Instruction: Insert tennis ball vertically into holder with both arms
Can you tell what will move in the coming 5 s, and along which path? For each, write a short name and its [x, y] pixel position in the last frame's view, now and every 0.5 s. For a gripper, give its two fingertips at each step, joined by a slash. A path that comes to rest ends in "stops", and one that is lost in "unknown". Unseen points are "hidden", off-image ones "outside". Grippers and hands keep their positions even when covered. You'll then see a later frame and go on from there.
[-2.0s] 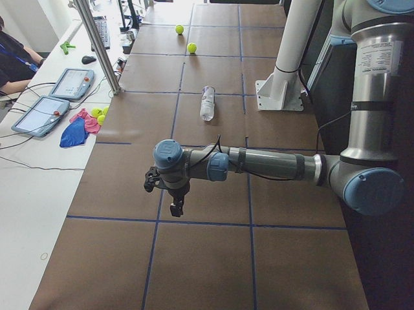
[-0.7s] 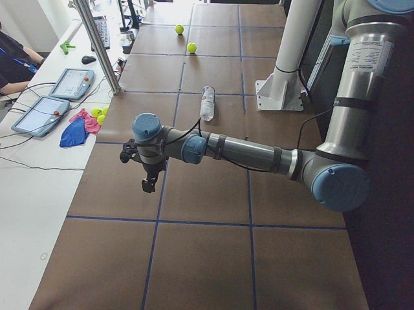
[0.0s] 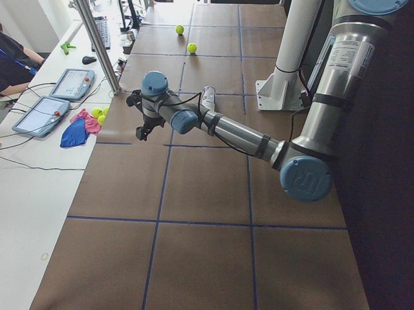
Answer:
clear tennis ball can: [208, 103] [208, 103] [208, 103] [208, 103] [208, 103] [208, 103] [208, 103] [208, 103] [206, 100] [204, 95] [201, 90]
robot's left gripper: [145, 138]/[161, 126] [159, 100]/[176, 93] [177, 84]/[192, 80] [190, 75]/[206, 74] [196, 80]/[211, 82] [201, 87]/[216, 89] [201, 93]/[216, 94] [201, 97]/[215, 98] [202, 98]/[215, 99] [202, 97]/[214, 98] [197, 86]/[208, 87]

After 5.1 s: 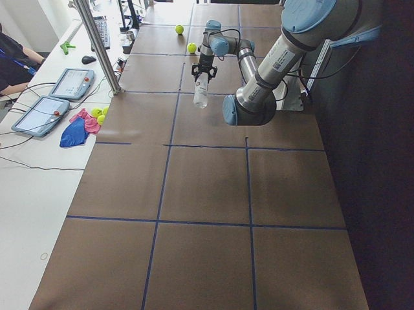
clear tennis ball can: [201, 90] [197, 76] [195, 68] [197, 72] [198, 77] [199, 79] stops
robot's left gripper: [196, 83]/[207, 84] [188, 59]/[199, 59] [188, 53]/[200, 51] [190, 55]/[203, 53] [192, 68]/[204, 65] [192, 71]/[204, 69] stops
robot's right gripper: [195, 6]/[192, 1] [195, 6]/[192, 1] [195, 6]/[192, 1] [195, 6]/[191, 1] [194, 6]/[191, 1] [194, 6]/[190, 1] [192, 9]/[189, 4] [188, 17]/[184, 12] [185, 35]/[181, 29] [187, 49]/[184, 43] [191, 53]/[187, 47]

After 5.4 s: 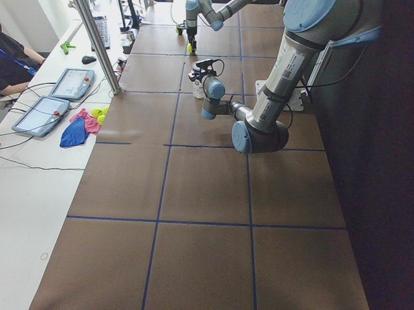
yellow tennis ball: [191, 48] [191, 44] [190, 40] [193, 43] [198, 51] [199, 61] [199, 73] [200, 91] stops
robot's right gripper: [192, 55]/[189, 49] [188, 51]/[186, 47] [188, 45]/[187, 40] [193, 50]/[193, 45] [198, 59]/[198, 53] [198, 64]/[199, 58] [199, 66]/[200, 57] [199, 65]/[199, 56] [188, 50]/[186, 42] [177, 31]/[173, 23] [173, 26]/[168, 19]

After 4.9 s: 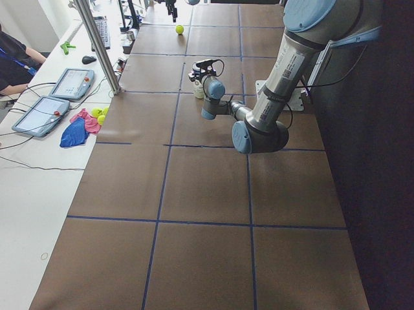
yellow tennis ball: [179, 30] [179, 30] [179, 29] [177, 29] [175, 28] [176, 28] [184, 33] [192, 37] [197, 45] [200, 56] [199, 68]
robot's right gripper: [173, 25]/[168, 19] [175, 29]/[170, 22] [179, 31]/[174, 25] [181, 34]/[176, 28] [179, 35]/[175, 30] [172, 33]/[169, 28] [177, 32]/[175, 28] [191, 41]/[191, 36] [199, 56]/[200, 51] [200, 63]/[201, 57] [200, 65]/[201, 56]

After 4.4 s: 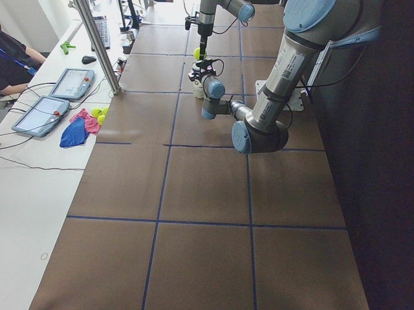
yellow tennis ball: [200, 54] [199, 65] [199, 78] [199, 83] stops
robot's left gripper: [191, 73]/[204, 70] [191, 73]/[204, 70] [191, 73]/[204, 70] [189, 71]/[202, 67] [187, 61]/[201, 57] [171, 60]/[186, 55] [146, 72]/[161, 67] [127, 91]/[143, 83] [118, 124]/[133, 115] [127, 172]/[139, 155] [150, 212]/[157, 190]
robot's right gripper: [200, 62]/[201, 56] [200, 65]/[201, 57] [200, 64]/[201, 56] [194, 55]/[193, 47] [185, 40]/[182, 32] [181, 26]/[177, 19] [184, 11]/[180, 5] [197, 4]/outside [202, 4]/outside stops

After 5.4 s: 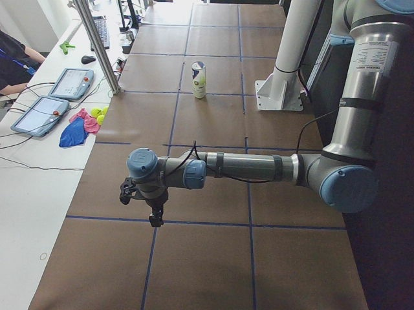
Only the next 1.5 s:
robot's left gripper: [162, 224]/[167, 201] [169, 229]/[173, 206] [171, 228]/[175, 205] [172, 226]/[175, 203]

